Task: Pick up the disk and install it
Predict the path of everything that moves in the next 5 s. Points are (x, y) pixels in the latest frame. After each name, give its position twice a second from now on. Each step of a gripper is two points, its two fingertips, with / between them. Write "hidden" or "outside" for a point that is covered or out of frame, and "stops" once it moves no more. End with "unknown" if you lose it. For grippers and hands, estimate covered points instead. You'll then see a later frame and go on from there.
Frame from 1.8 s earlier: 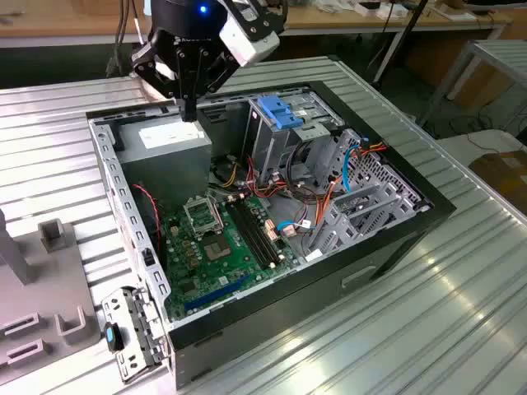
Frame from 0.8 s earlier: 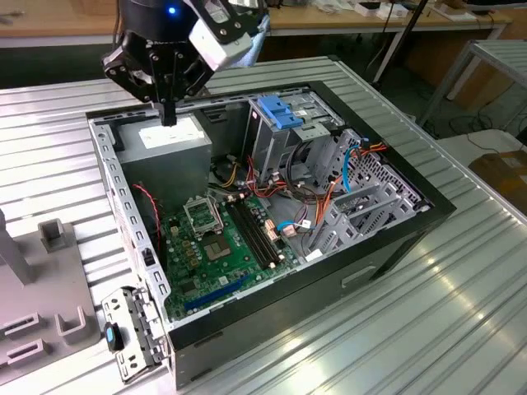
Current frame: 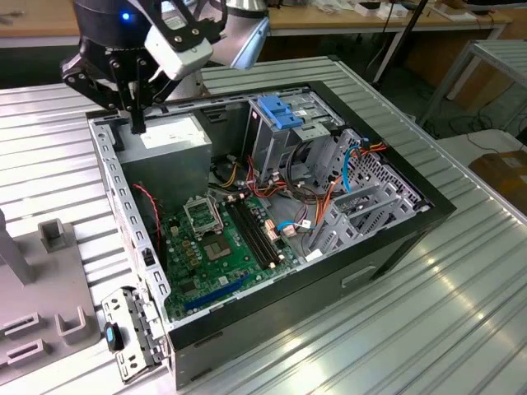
gripper: (144, 129)/(144, 129) (116, 137)/(116, 137) (99, 140)/(98, 141) (85, 143)/(85, 143) (70, 146)/(69, 146) (49, 152)/(48, 152) (37, 156)/(36, 156) (22, 159)/(21, 159) (14, 158)/(13, 158) (4, 158)/(4, 158) outside

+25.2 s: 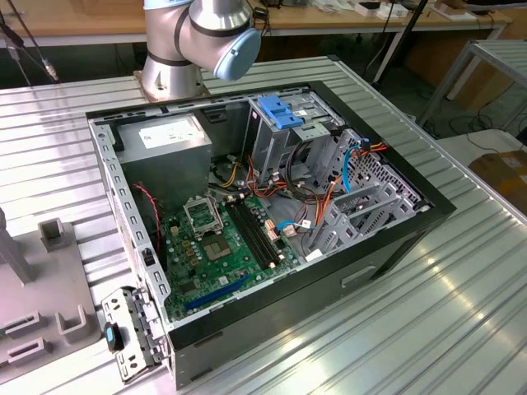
hard disk in blue caddy: hidden hidden hidden (4, 100) (19, 84) (35, 67) (66, 63) (104, 60) (140, 58) (160, 58) (168, 59)
gripper: outside outside outside outside outside outside (9, 22)/(12, 37) (73, 20)/(79, 34) (100, 20)/(107, 33) (136, 20)/(144, 32) (142, 25)/(150, 38)

